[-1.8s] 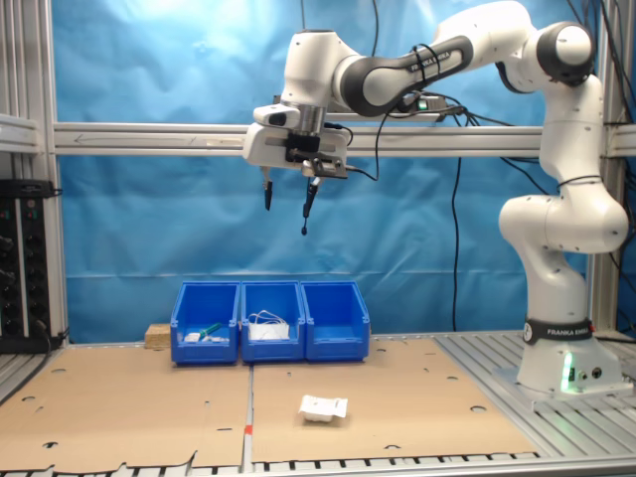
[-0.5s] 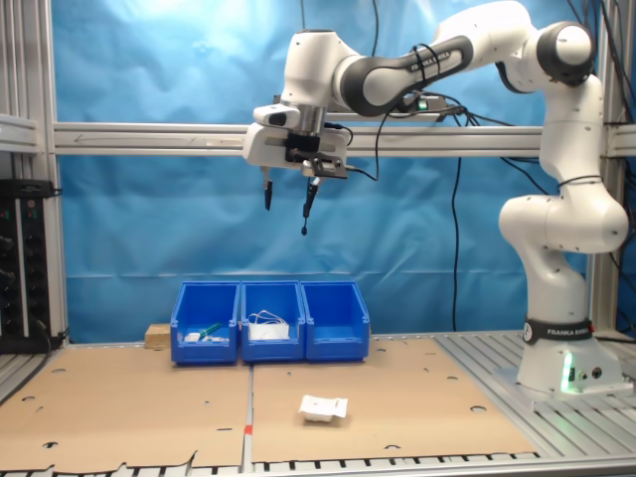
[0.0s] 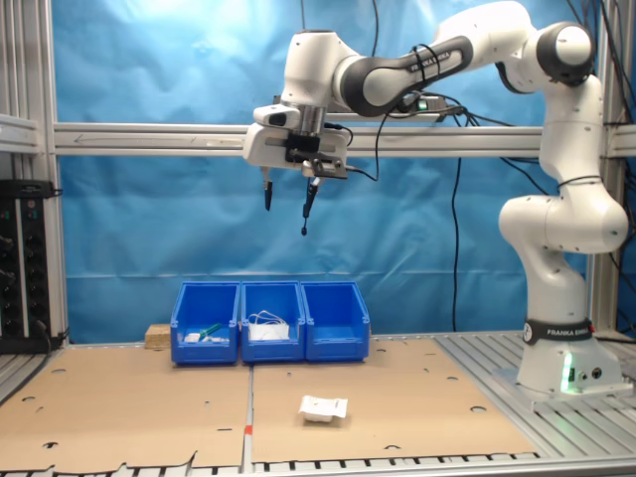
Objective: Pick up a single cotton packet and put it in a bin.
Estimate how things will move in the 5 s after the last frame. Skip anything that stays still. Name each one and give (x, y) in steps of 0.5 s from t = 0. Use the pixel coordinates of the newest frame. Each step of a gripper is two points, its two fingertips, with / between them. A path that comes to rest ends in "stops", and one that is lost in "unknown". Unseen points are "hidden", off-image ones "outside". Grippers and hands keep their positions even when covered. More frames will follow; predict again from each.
gripper: (268, 209)/(306, 212) (268, 209)/(306, 212) (268, 209)/(306, 212) (268, 209)/(306, 212) (268, 209)/(306, 212) (277, 219)/(316, 220) (298, 247)/(336, 243) (316, 261)/(352, 254) (317, 284)/(353, 274) (321, 318)/(356, 305) (315, 341)/(349, 327)

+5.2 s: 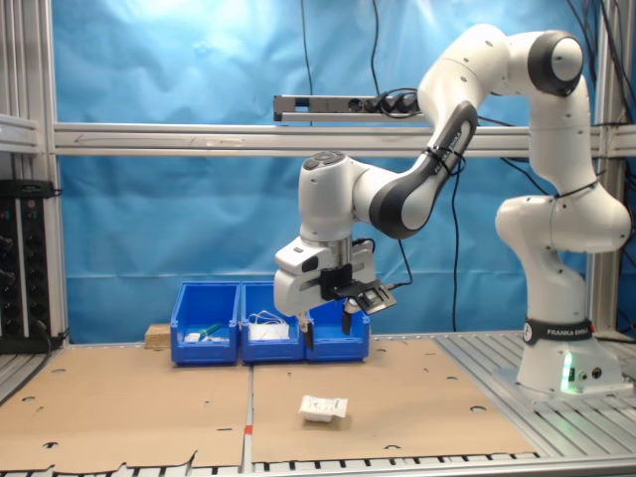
gripper: (310, 348)/(344, 334) (303, 364)/(338, 348) (302, 381)/(338, 366) (305, 401)/(340, 383) (314, 412)/(348, 392) (335, 413)/(367, 392) (337, 409)/(369, 388) (326, 399)/(360, 381) (314, 389)/(349, 373) (297, 382)/(334, 368) (292, 387)/(328, 372)

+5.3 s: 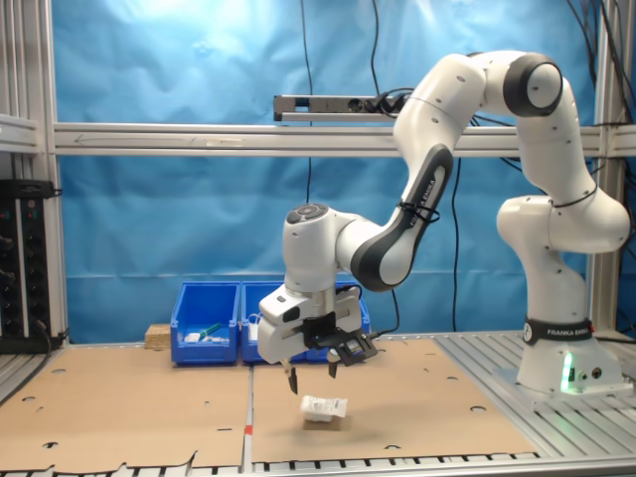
gripper: (295, 392)/(331, 376) (298, 395)/(334, 379) (301, 401)/(336, 384) (302, 412)/(337, 394) (303, 419)/(338, 401) (300, 418)/(335, 401) (299, 418)/(334, 401) (300, 418)/(335, 401) stops

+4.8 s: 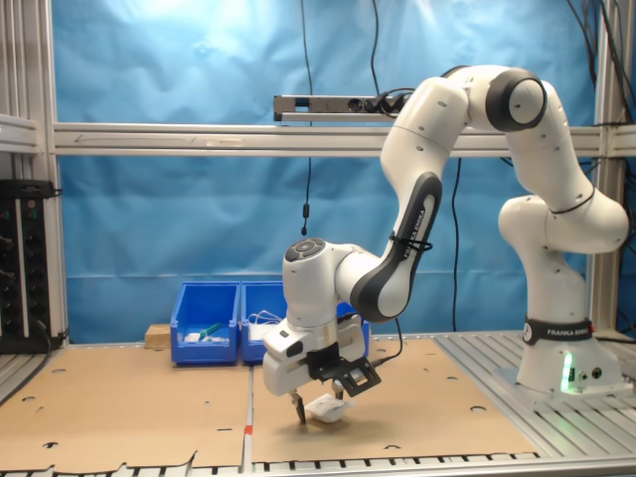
white cotton packet: (327, 407) (327, 404) (328, 403) (327, 397) (322, 362) (315, 317) (308, 271) (316, 258) (327, 254) (334, 250) (337, 248)
gripper: (303, 420)/(338, 402) (310, 417)/(334, 404) (320, 411)/(325, 409) (321, 409)/(325, 407) (311, 368)/(316, 366) (301, 306)/(306, 305) (302, 273)/(307, 273) (318, 268)/(322, 267) (325, 263)/(329, 262) (331, 257)/(335, 256) (333, 256)/(338, 255)

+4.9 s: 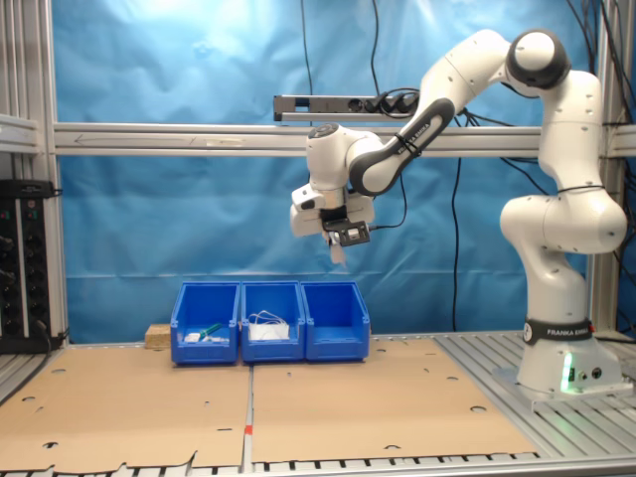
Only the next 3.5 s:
white cotton packet: (337, 248) (337, 248) (335, 277) (333, 305) (330, 329) stops
gripper: (333, 256)/(338, 255) (333, 255)/(337, 254) (330, 254)/(334, 254) (329, 254)/(334, 253) (317, 256)/(345, 251) stops

